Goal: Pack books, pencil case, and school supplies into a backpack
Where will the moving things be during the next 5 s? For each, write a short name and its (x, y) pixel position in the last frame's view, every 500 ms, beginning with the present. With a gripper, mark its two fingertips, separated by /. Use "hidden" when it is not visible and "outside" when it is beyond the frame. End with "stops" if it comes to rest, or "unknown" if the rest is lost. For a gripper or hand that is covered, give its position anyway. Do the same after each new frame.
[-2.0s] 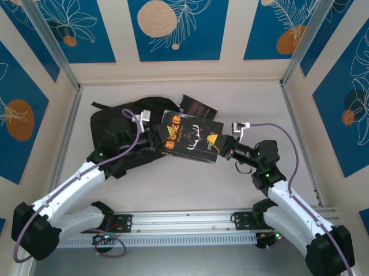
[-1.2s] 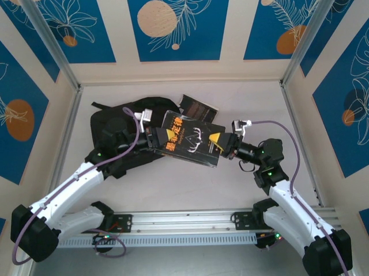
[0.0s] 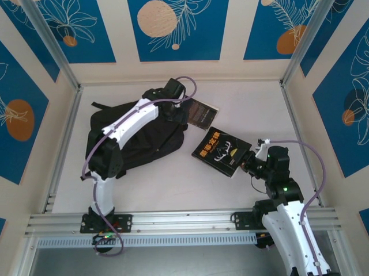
black backpack: (137, 135) (137, 135) (138, 135) (142, 138) (149, 143) (149, 145) (148, 145) (146, 144) (144, 145) stops
black book with antlers: (222, 152) (221, 154) (221, 157) (218, 153) (213, 144) (197, 141) (185, 139) (186, 141) (183, 145) (168, 144) (152, 145)
robot's left gripper: (159, 111)/(174, 113) (166, 110)/(174, 112) (171, 113)/(171, 113) (182, 120)/(182, 120) (162, 125)/(162, 125) (145, 126)/(158, 127) (133, 117)/(154, 118) (150, 123)/(151, 123) (138, 115)/(139, 115) (139, 114)/(139, 114) (144, 110)/(145, 110)
robot's right gripper: (238, 149)/(239, 150) (235, 153)/(237, 154) (235, 153)/(236, 155) (239, 152)/(241, 154) (233, 140)/(235, 141) (202, 136)/(203, 137) (200, 131)/(201, 133) (202, 133)/(203, 135) (202, 140)/(204, 142) (181, 136)/(182, 138) (153, 138)/(154, 139)

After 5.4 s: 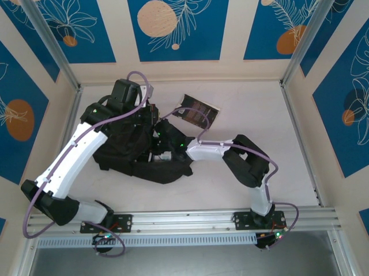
brown paperback book: (197, 112) (197, 112) (197, 112) (197, 112) (196, 112) (194, 114) (192, 116) (195, 122) (216, 147) (225, 163) (225, 167)
robot's left gripper: (144, 109)/(144, 109) (142, 109)/(143, 109) (148, 112)/(148, 112) (172, 139)/(172, 139) (159, 140)/(160, 140) (153, 140)/(153, 140) (151, 138)/(152, 138) (151, 139)/(152, 139) (142, 137)/(155, 137) (176, 128)/(193, 133) (199, 143)/(214, 147)
robot's right gripper: (135, 135)/(145, 140) (152, 137)/(167, 140) (194, 119)/(203, 122) (216, 109)/(224, 113) (214, 98)/(227, 102) (206, 108)/(218, 110) (201, 120)/(212, 120) (213, 127)/(214, 127) (235, 154)/(235, 154) (239, 177)/(240, 178) (246, 165)/(250, 170)

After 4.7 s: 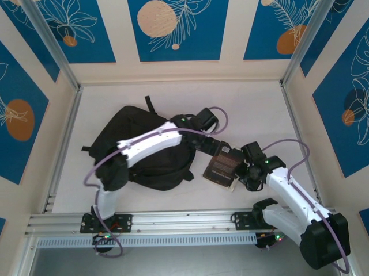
brown paperback book: (225, 167) (224, 168) (225, 167) (226, 165) (229, 162) (232, 162) (228, 159) (216, 133) (205, 108) (201, 100) (198, 101)
robot's left gripper: (192, 137)/(208, 142) (201, 146)/(215, 150) (202, 150)/(216, 153) (205, 152)/(218, 151) (219, 143)/(225, 139) (224, 152)/(232, 149) (217, 156)/(219, 156) (209, 130)/(211, 130) (196, 112)/(197, 111) (191, 103)/(192, 102) (188, 104)/(189, 102)
robot's right gripper: (241, 173)/(250, 181) (244, 165)/(248, 170) (243, 166)/(245, 169) (243, 166)/(245, 169) (245, 169)/(248, 172) (243, 168)/(246, 171) (242, 160)/(248, 167) (235, 131)/(242, 141) (232, 126)/(232, 134) (228, 118)/(225, 125) (224, 116)/(222, 122)

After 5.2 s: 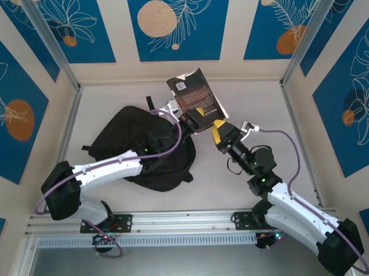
brown paperback book: (197, 101) (197, 100) (204, 107) (219, 137) (221, 147) (218, 149) (218, 148) (212, 146) (207, 144) (203, 145) (200, 148)
robot's left gripper: (188, 105)/(189, 104) (188, 106)/(189, 105) (184, 110)/(188, 104) (153, 119)/(176, 120) (134, 130)/(155, 135) (131, 134)/(140, 135) (132, 125)/(132, 125) (136, 128)/(136, 128) (135, 127)/(153, 121) (159, 130)/(179, 130) (156, 125)/(156, 125)
robot's right gripper: (223, 116)/(220, 123) (214, 105)/(213, 110) (215, 107)/(215, 109) (235, 140)/(236, 141) (233, 148)/(234, 149) (229, 149)/(230, 150) (232, 146)/(233, 147) (221, 144)/(222, 145) (213, 141)/(214, 142) (212, 140)/(212, 141) (213, 145)/(214, 146)

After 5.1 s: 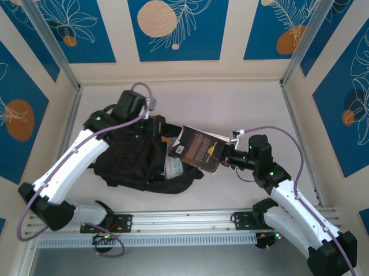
brown paperback book: (199, 149) (182, 157) (162, 158) (144, 155) hidden hidden hidden hidden hidden hidden hidden
robot's left gripper: (145, 122)/(145, 122) (141, 123)/(141, 123) (142, 122)/(142, 122) (144, 122)/(144, 122) (146, 122)/(146, 122) (152, 129)/(166, 127) (116, 132)/(137, 128) (88, 150)/(110, 140) (75, 153)/(97, 141) (74, 155)/(95, 143) (83, 171)/(101, 159)
robot's right gripper: (212, 145)/(213, 146) (196, 150)/(197, 151) (172, 151)/(173, 152) (141, 146)/(145, 149) (166, 142)/(175, 146) (194, 152)/(201, 152) (156, 171)/(164, 166) (143, 178)/(151, 171) (141, 182)/(149, 175) (142, 183)/(145, 180) (146, 180)/(146, 180)

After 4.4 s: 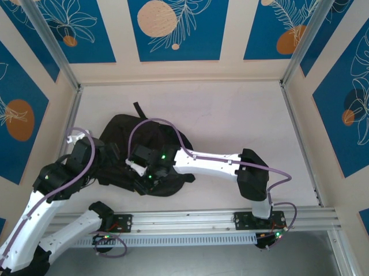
black backpack: (140, 155) (140, 155) (140, 155) (141, 155) (143, 155) (147, 152) (157, 146) (175, 138) (179, 136) stops
robot's left gripper: (74, 154)/(95, 142) (82, 168)/(101, 156) (92, 179)/(105, 167) (101, 172)/(106, 168) (104, 168)/(104, 168) (104, 165)/(104, 165) (117, 148)/(121, 146) (123, 137)/(138, 131) (135, 153)/(147, 147) (142, 158)/(150, 153) (145, 162)/(154, 157)
robot's right gripper: (140, 184)/(145, 179) (145, 181)/(145, 181) (148, 179)/(148, 179) (152, 180)/(152, 180) (162, 180)/(162, 180) (183, 174)/(183, 174) (183, 175)/(183, 175) (177, 173)/(177, 173) (179, 167)/(180, 167) stops

